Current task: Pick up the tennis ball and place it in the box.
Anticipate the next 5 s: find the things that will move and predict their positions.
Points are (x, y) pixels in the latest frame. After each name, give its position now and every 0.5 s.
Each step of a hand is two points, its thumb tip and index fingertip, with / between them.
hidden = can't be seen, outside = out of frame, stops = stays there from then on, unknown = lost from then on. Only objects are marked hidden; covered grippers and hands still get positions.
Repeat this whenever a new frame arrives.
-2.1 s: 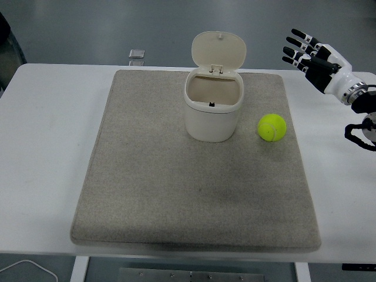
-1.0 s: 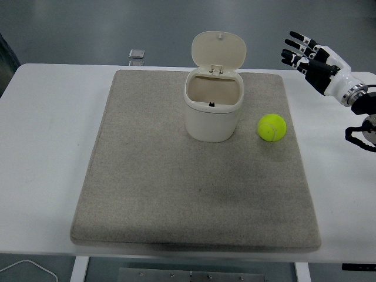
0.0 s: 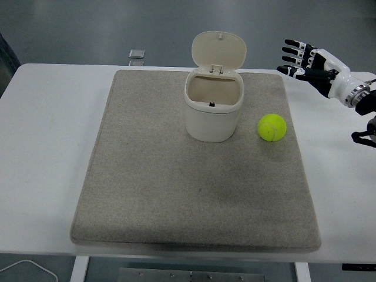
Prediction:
yellow tennis ball: (272, 127) (272, 127) (272, 127) (272, 127) (272, 127) (272, 127) (272, 128) (275, 127) (280, 119) (278, 107) (255, 88)
black and white robot hand: (277, 69)/(286, 41) (280, 86)/(283, 51) (280, 114)/(273, 74) (279, 137)/(265, 97) (276, 143)/(260, 106) (272, 142)/(257, 105) (272, 145)/(257, 112) (273, 144)/(260, 119) (278, 136)/(264, 111) (276, 126)/(260, 99) (255, 110)/(234, 82)

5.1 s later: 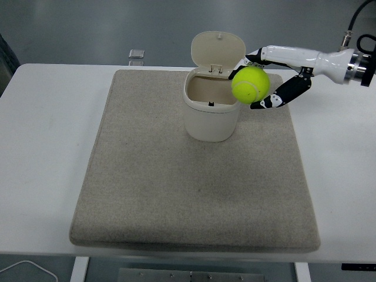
yellow tennis ball: (250, 85) (230, 83) (220, 81) (218, 82) (219, 82) (214, 89) (206, 100) stops
black and white robot hand: (250, 106)/(229, 78) (230, 103)/(210, 76) (220, 101)/(201, 75) (218, 101)/(199, 75) (219, 101)/(199, 73) (220, 100)/(198, 67) (230, 103)/(205, 67) (258, 106)/(233, 69) (271, 97)/(257, 56) (277, 74)/(276, 42) (282, 56)/(288, 38)

